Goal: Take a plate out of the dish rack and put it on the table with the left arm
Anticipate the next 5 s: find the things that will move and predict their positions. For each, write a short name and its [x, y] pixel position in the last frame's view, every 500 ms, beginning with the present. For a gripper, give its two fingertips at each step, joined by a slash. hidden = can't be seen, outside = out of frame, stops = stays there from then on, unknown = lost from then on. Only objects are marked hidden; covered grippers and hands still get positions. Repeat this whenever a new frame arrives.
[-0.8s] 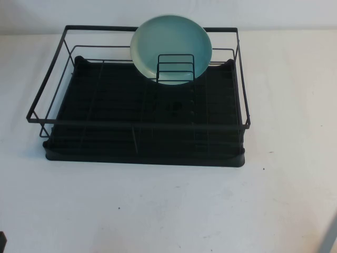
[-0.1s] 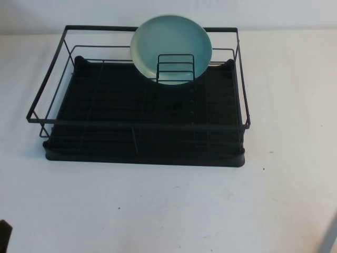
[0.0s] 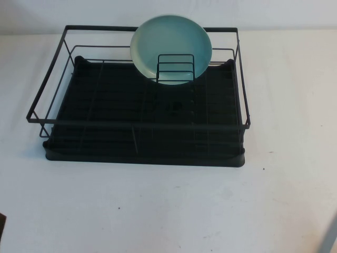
light teal plate: [171, 50] [171, 50] [171, 50] [171, 50] [171, 50] [171, 50] [177, 46] [183, 15] [136, 17] [134, 160] [147, 231]
left gripper: [0, 212]/[6, 216] outside outside outside [132, 26]/[148, 11] [165, 40]/[179, 22] [166, 43]/[173, 19] outside outside [103, 193]/[98, 199] [96, 190]/[97, 186]

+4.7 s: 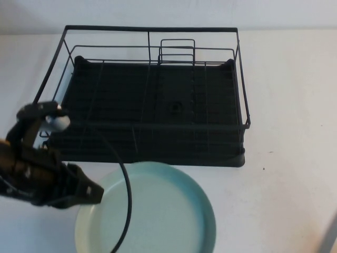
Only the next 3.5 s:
light teal plate: [145, 228] [148, 233] [151, 239] [154, 243] stops
left gripper: [103, 193]/[98, 199] [92, 188]/[96, 179] [82, 182]/[94, 159] [69, 183]/[84, 153] [46, 208]/[41, 201] [28, 218]/[28, 213] [11, 228]/[14, 226] [0, 234]/[6, 233]

